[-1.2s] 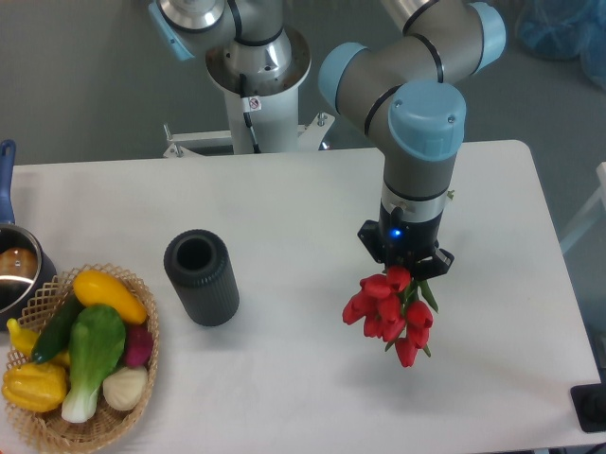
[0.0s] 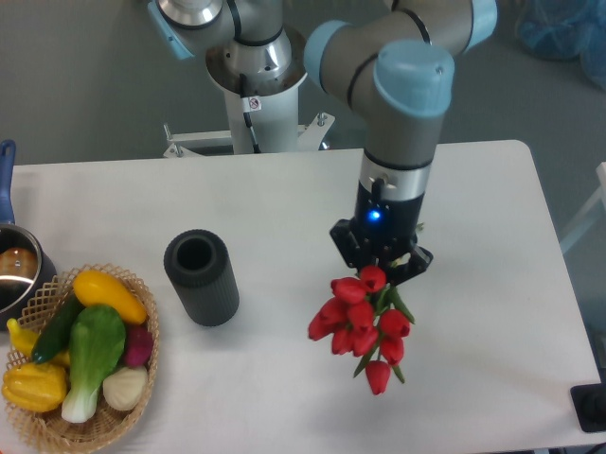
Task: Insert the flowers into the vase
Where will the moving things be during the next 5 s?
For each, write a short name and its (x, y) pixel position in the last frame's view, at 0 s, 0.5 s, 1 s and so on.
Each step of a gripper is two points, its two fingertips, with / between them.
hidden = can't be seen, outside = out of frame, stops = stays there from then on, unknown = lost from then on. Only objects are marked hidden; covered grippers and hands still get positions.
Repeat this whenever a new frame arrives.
red tulip bouquet: (364, 323) (294, 320) (240, 313) (228, 307) (204, 268) (185, 182) (190, 159) (184, 154) (178, 159) (176, 169) (172, 185)
gripper: (371, 295)/(371, 295) (316, 295)/(316, 295) (248, 294)/(248, 294) (253, 293)/(253, 293) (219, 271)/(217, 269) (195, 176)/(192, 173) (207, 159)/(203, 154) (195, 151)/(190, 146) (190, 156)/(186, 152) (190, 165)/(186, 161) (186, 181)/(180, 175)

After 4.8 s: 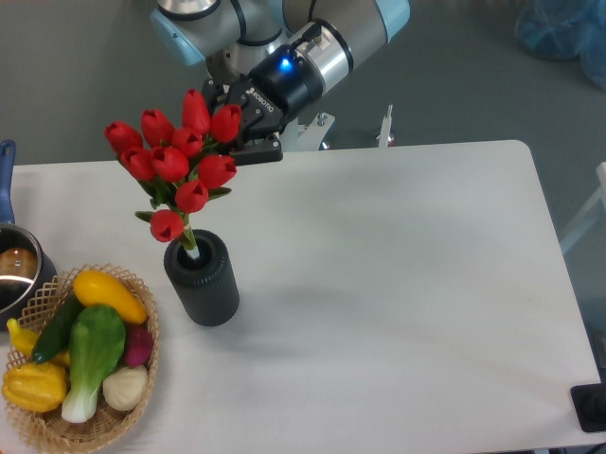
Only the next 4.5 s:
red tulip bouquet: (175, 174) (169, 199) (163, 223) (165, 242) (172, 255) (177, 251) (181, 247) stops
gripper: (188, 169)/(183, 164) (185, 192)/(177, 184) (179, 216)/(170, 204) (181, 232)/(163, 208) (201, 247)/(165, 201) (211, 252)/(174, 208) (258, 242)/(216, 208) (312, 234)/(266, 208) (354, 227)/(308, 205) (403, 237)/(357, 215)

